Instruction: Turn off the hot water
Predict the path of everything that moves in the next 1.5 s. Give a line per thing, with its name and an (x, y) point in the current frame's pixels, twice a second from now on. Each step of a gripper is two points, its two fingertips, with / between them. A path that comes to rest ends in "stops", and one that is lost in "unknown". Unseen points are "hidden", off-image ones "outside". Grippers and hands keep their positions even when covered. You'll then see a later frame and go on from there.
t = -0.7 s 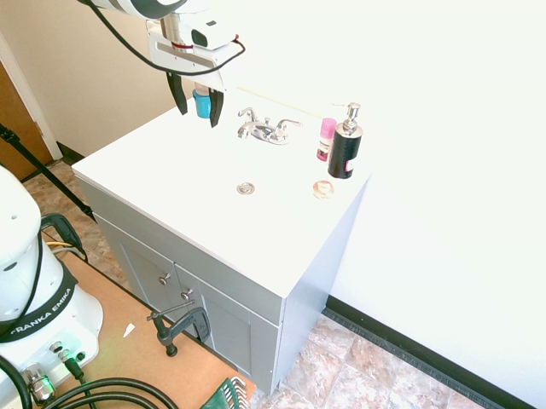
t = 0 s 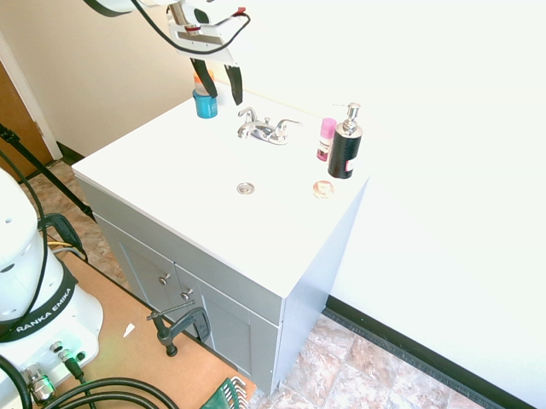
robot gripper: (214, 97)/(239, 105) (230, 102)/(250, 107) (238, 107)/(256, 111) (245, 112)/(262, 115)

